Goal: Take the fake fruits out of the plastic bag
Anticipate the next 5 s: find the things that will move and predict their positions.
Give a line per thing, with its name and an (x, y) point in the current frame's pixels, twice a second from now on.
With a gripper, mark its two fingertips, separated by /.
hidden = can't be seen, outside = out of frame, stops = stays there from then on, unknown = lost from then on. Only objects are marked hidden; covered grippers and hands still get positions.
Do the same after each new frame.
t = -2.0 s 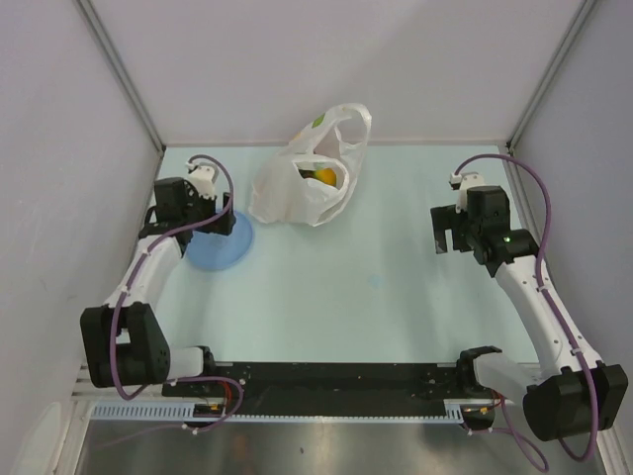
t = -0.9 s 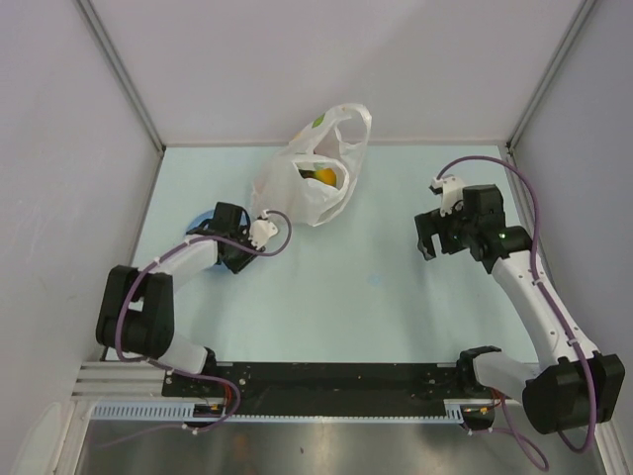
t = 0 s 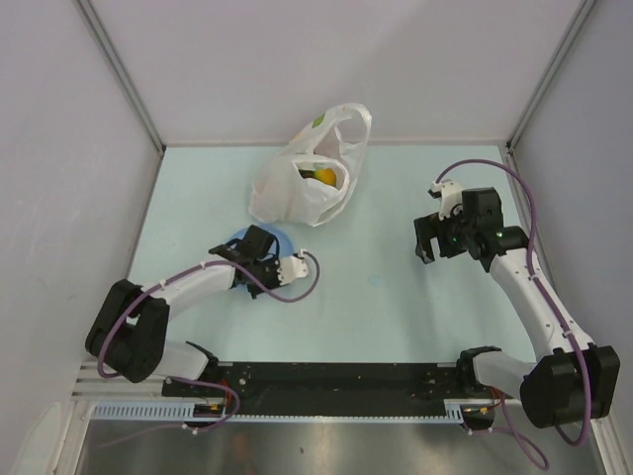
blue plate: (260, 254) (345, 285) (353, 301) stops
white plastic bag: (311, 175) (311, 175) (311, 175) (311, 175) (311, 175) (323, 157) (379, 131) (394, 184) (387, 192) stops
toy pineapple: (298, 186) (298, 186) (298, 186) hidden hidden hidden (393, 131) (372, 180) (370, 200) stops
yellow mango: (324, 178) (324, 178) (324, 178) hidden hidden (344, 155) hidden (419, 190) (413, 196) (411, 196) hidden
robot's left gripper: (269, 288)/(269, 289) (332, 325)/(332, 325) (344, 327)/(337, 349) (332, 148)/(348, 179) (329, 175)/(348, 194) (353, 174)/(353, 174) (337, 47)/(337, 47) (345, 201)/(345, 201) (349, 196)/(349, 196) (351, 194)/(351, 194) (345, 199)/(345, 199)
robot's right gripper: (417, 251)/(447, 240) (417, 253)/(446, 242) (417, 251)/(447, 240) (400, 181)/(429, 172) (368, 140)/(393, 135) (367, 122)/(367, 122) (452, 53)/(452, 53) (446, 193)/(446, 193) (436, 195)/(457, 191) (383, 179)/(398, 171) (372, 212)/(384, 205)

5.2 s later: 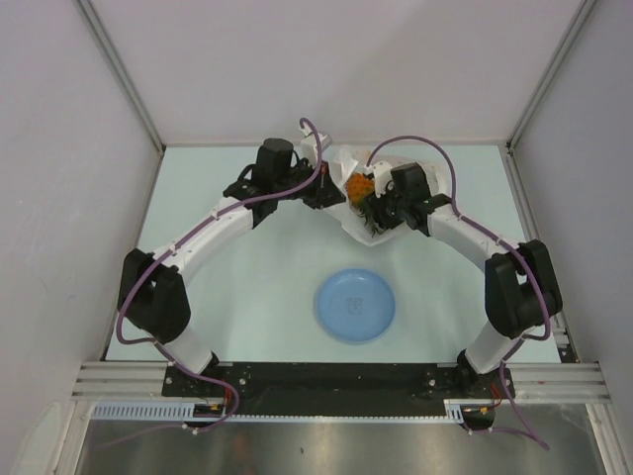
toy pineapple: (366, 199) (362, 195) (365, 200) (369, 214) (359, 250) (350, 285) (343, 283) (342, 287) (346, 284) stops
robot's left gripper: (345, 198)/(345, 198) (345, 198)/(345, 198) (346, 197)/(346, 197) (346, 195)/(346, 195) (339, 191)/(339, 191) (339, 193)/(339, 193) (339, 193)/(339, 193) (339, 194)/(339, 194) (340, 196)/(340, 196) (341, 205)/(341, 205) (342, 228)/(342, 228)
robot's right gripper: (371, 223)/(384, 214) (384, 218)/(384, 218) (393, 192)/(393, 192) (389, 202)/(389, 202) (377, 238)/(377, 238) (363, 259)/(363, 259) (354, 261)/(354, 261) (357, 265)/(365, 236) (386, 217)/(396, 206) (426, 251)/(432, 247) (398, 233)/(413, 222)

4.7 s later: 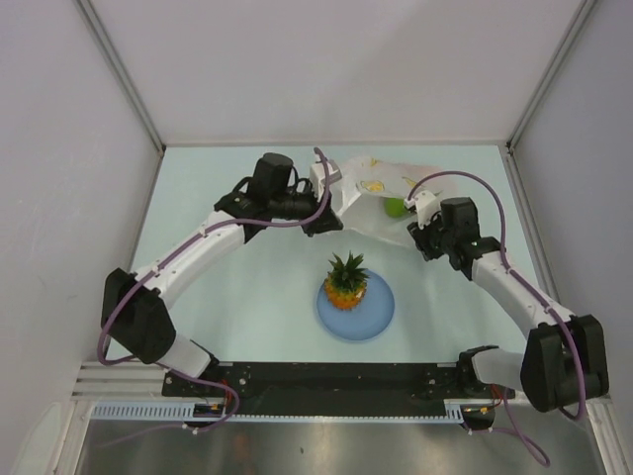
white plastic bag: (392, 201) (388, 199) (385, 194) (383, 189) stops
round green fruit: (396, 205) (396, 205) hidden hidden (390, 188) (387, 243) (380, 284) (374, 286) stops
robot's left gripper: (342, 225)/(342, 225) (344, 221)/(344, 221) (346, 220)/(346, 220) (347, 221)/(347, 221) (346, 221)/(346, 221) (345, 206)/(345, 206) (345, 206)/(345, 206) (343, 210)/(343, 210) (342, 209)/(342, 209) (341, 206)/(341, 206) (346, 195)/(346, 195)
robot's right gripper: (416, 245)/(425, 238) (392, 223)/(413, 210) (383, 209)/(407, 194) (390, 210)/(406, 197) (382, 192)/(401, 178) (383, 263)/(392, 238) (385, 303)/(387, 279) (373, 296)/(375, 273) (375, 293)/(379, 265) (385, 293)/(391, 261) (397, 197)/(411, 181)

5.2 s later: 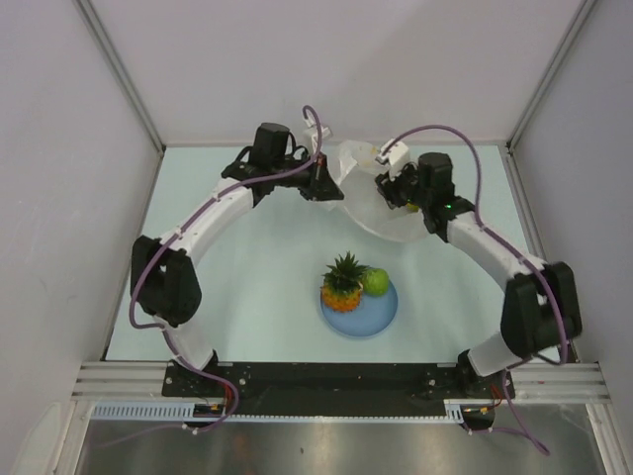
white plastic bag: (387, 191) (384, 192) (374, 200) (362, 188) (362, 184) (370, 183) (375, 182) stops
red bell pepper: hidden (378, 191) hidden (372, 192) (366, 190) (371, 193) (385, 274) (382, 306) (378, 301) stops
yellow mango: (411, 197) hidden hidden hidden hidden (399, 198) stops
small red-orange fruit: hidden hidden (409, 185) (401, 175) (399, 172) hidden (403, 177) stops
robot's left gripper: (344, 196)/(344, 196) (335, 205)/(335, 205) (337, 208)/(337, 208) (337, 210)/(337, 210) (337, 210)/(337, 210) (343, 196)/(343, 196) (344, 195)/(344, 195) (345, 197)/(345, 197) stops
robot's right gripper: (378, 189)/(390, 178) (391, 194)/(410, 183) (363, 206)/(387, 188) (361, 192)/(384, 176) (363, 195)/(376, 185) (372, 197)/(384, 183) (396, 288)/(396, 266) (393, 313)/(388, 292) (390, 311)/(383, 288) (406, 303)/(400, 271) (376, 215)/(381, 200)

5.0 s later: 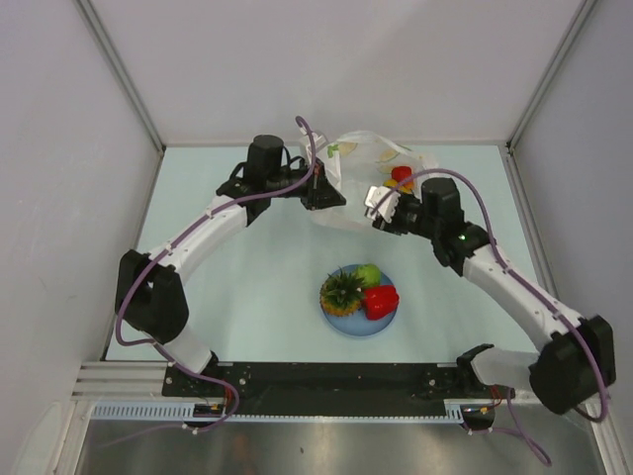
white plastic bag: (376, 182) (373, 195) (375, 193) (377, 190) (379, 188) (376, 188) (380, 186) (383, 188) (395, 193) stops
yellow mango: (398, 195) (396, 195) hidden hidden hidden (384, 190) (389, 261) (383, 312) (375, 322) (370, 328) (365, 322)
robot's left gripper: (346, 202)/(346, 202) (338, 215)/(338, 215) (336, 220)/(336, 220) (335, 219)/(335, 219) (338, 220)/(338, 220) (343, 212)/(343, 212) (346, 212)/(346, 212) (349, 221)/(349, 221) (352, 232)/(352, 232) (349, 225)/(349, 225) (347, 225)/(347, 225)
robot's right gripper: (376, 214)/(381, 200) (398, 235)/(404, 228) (388, 204)/(404, 189) (393, 205)/(409, 188) (394, 191)/(408, 175) (381, 207)/(395, 187) (399, 286)/(404, 259) (397, 326)/(395, 299) (391, 332)/(386, 305) (382, 341)/(376, 316) (371, 332)/(368, 307)

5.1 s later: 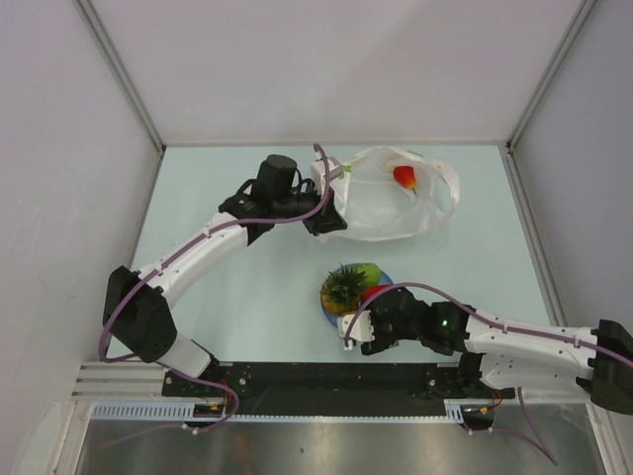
white plastic bag: (390, 194) (390, 195) (390, 195) (378, 193) (355, 207) (351, 203) (355, 191) (371, 193) (369, 192) (359, 185) (355, 180)
small red-orange fruit: (405, 177) (405, 177) (404, 177) (400, 179) (380, 202) hidden (374, 185) hidden hidden hidden (361, 170)
robot's left gripper: (346, 225)/(346, 225) (347, 228)/(347, 228) (347, 228)/(347, 228) (327, 214)/(327, 214) (311, 192)/(311, 192) (317, 196)/(317, 196) (317, 189)/(317, 189) (322, 181)/(322, 181) (323, 176)/(323, 176) (322, 180)/(322, 180) (321, 186)/(321, 186)
robot's right gripper: (371, 332)/(367, 308) (373, 333)/(369, 302) (388, 323)/(387, 284) (395, 209)/(395, 209) (389, 214)/(389, 214) (374, 205)/(382, 194) (396, 173)/(407, 164) (377, 189)/(385, 180) (370, 203)/(378, 192) (371, 196)/(389, 175) (380, 178)/(384, 174)

